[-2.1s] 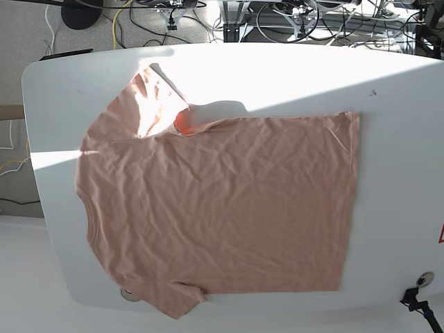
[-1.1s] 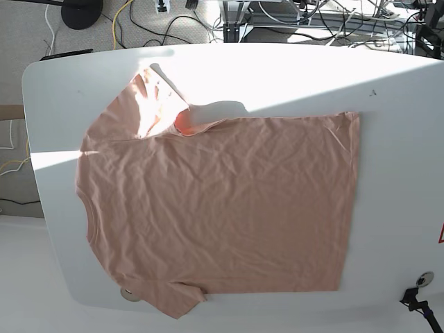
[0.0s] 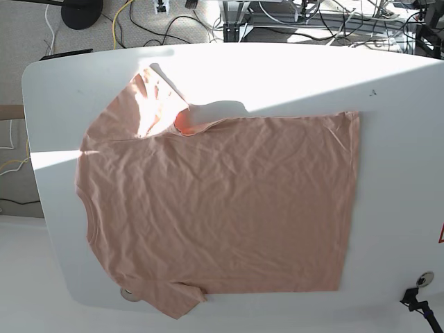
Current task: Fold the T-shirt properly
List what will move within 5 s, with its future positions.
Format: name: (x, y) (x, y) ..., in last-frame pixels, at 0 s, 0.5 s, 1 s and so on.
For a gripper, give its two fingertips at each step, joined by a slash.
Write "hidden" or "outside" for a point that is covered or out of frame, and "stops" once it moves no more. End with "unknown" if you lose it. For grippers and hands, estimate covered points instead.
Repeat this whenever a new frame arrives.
robot's left gripper: (302, 4)/(293, 3) outside outside outside (352, 45)/(339, 41) (395, 105)/(383, 105) (391, 130)/(379, 130) (389, 130)/(378, 130) (390, 130)/(378, 131) (390, 131)/(378, 131) (388, 132)/(359, 131)
robot's right gripper: outside outside outside outside (158, 23)/(137, 24) (152, 75)/(131, 74) (128, 89)/(116, 81) (131, 86)/(124, 77) (144, 87)/(136, 77) (149, 92)/(145, 87) (148, 87)/(148, 86)

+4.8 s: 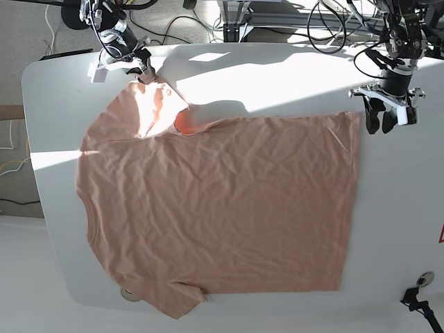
pink T-shirt: (212, 198) (212, 198) (212, 198) (212, 198) (213, 198) (214, 196) (217, 188) (220, 179) (223, 178) (225, 189) (227, 198)
robot's left gripper: (388, 134)/(376, 134) (378, 120)/(352, 120) (362, 124)/(336, 122) (360, 131)/(334, 129) (346, 131)/(342, 130) (345, 124)/(344, 124) (350, 92)/(349, 92) (368, 108)/(367, 108) (349, 143)/(348, 143) (355, 172)/(355, 172) (360, 189)/(359, 189)
robot's right gripper: (148, 87)/(148, 86) (147, 87)/(147, 87) (147, 87)/(147, 87) (147, 87)/(147, 87) (147, 87)/(147, 87) (145, 89)/(145, 88) (147, 55)/(147, 54) (142, 68)/(141, 68) (136, 118)/(136, 118) (135, 155)/(135, 155) (129, 180)/(129, 180)

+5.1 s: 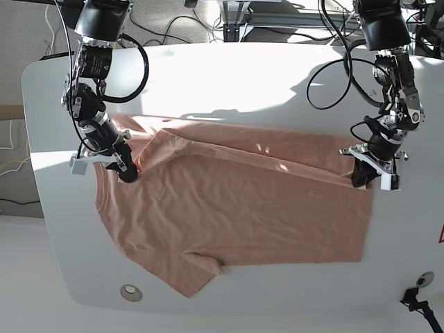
robot's left gripper: (360, 188)/(360, 188) (373, 202)/(358, 201) (404, 204)/(367, 197) (397, 170)/(360, 161) (397, 166)/(360, 157) (395, 167)/(362, 162) (384, 164)/(352, 157) (373, 160)/(364, 159) (374, 150)/(370, 149) (374, 141)/(369, 140) (401, 164)/(375, 160)
robot's right gripper: (130, 183)/(129, 182) (126, 197)/(122, 187) (100, 178)/(82, 167) (114, 135)/(90, 134) (107, 134)/(102, 133) (111, 134)/(109, 134) (111, 134)/(110, 133) (113, 134)/(111, 133) (115, 125)/(113, 125) (115, 112)/(114, 112) (116, 114)/(114, 114)

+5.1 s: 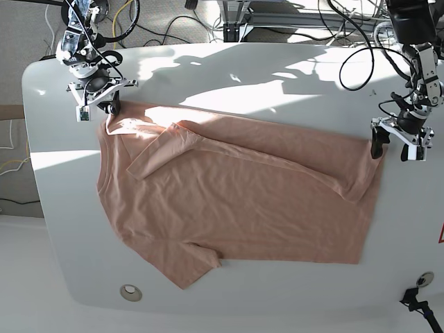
pink T-shirt: (230, 191) (232, 188) (234, 185) (236, 164) (239, 140) (240, 132) stops
robot's left gripper: (402, 166)/(376, 163) (379, 166)/(375, 166) (376, 149)/(375, 149) (367, 114)/(366, 113) (378, 84)/(377, 84) (386, 81)/(385, 81) (425, 93)/(395, 84) (427, 161)/(396, 151) (404, 205)/(375, 200) (393, 201)/(367, 199) (391, 196)/(365, 194)
robot's right gripper: (116, 114)/(114, 114) (116, 114)/(114, 114) (118, 114)/(117, 114) (118, 92)/(117, 92) (110, 68)/(108, 68) (109, 65)/(108, 65) (115, 64)/(100, 64) (110, 118)/(93, 118) (122, 180)/(106, 179) (125, 193)/(110, 191) (122, 190)/(107, 188)

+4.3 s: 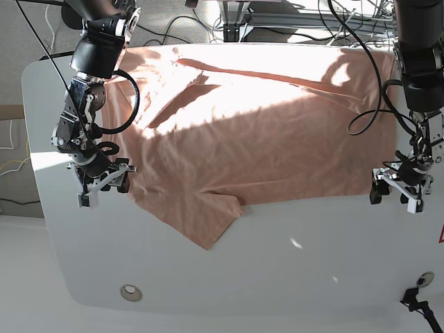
pink T-shirt: (240, 131) (240, 131) (240, 131) (240, 131) (240, 131) (241, 131) (241, 131) (241, 139) (242, 130) (242, 118) (243, 112)
robot's left gripper: (401, 210)/(374, 209) (393, 196)/(367, 195) (370, 198)/(362, 197) (368, 197)/(364, 197) (369, 196)/(368, 196) (369, 196)/(368, 196) (369, 196)/(368, 196) (380, 206)/(379, 206) (380, 195)/(380, 195) (391, 167)/(390, 167) (385, 140)/(382, 138)
robot's right gripper: (126, 192)/(111, 190) (124, 190)/(109, 188) (122, 191)/(107, 189) (146, 230)/(133, 227) (156, 222)/(142, 219) (175, 221)/(161, 218) (179, 217)/(178, 217) (163, 226)/(162, 226) (150, 206)/(149, 206) (149, 170)/(148, 171) (150, 149)/(146, 150)

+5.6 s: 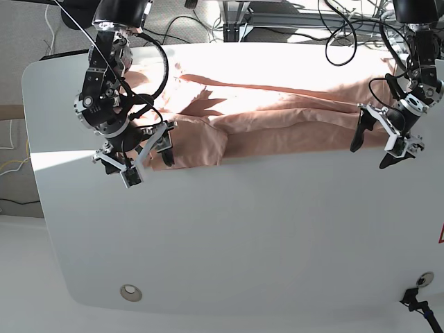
pink T-shirt: (243, 112) (243, 112) (234, 128) (229, 130) (229, 130) (228, 132) (223, 135) (197, 136) (187, 135) (190, 135) (193, 135)
robot's left gripper: (384, 169)/(359, 155) (360, 141)/(360, 140) (348, 151)/(348, 151) (398, 176)/(372, 167) (397, 124)/(374, 120) (365, 137)/(342, 131) (342, 152)/(341, 151) (270, 156)/(269, 155) (234, 153)/(233, 152) (223, 164)/(203, 137) (277, 158)/(272, 151)
robot's right gripper: (164, 168)/(136, 175) (174, 146)/(174, 146) (163, 153)/(162, 153) (159, 155)/(158, 155) (159, 155)/(159, 155) (159, 155)/(159, 155) (159, 154)/(159, 154) (159, 153)/(159, 154) (159, 154)/(159, 154) (164, 154)/(163, 154) (167, 154)/(167, 154)

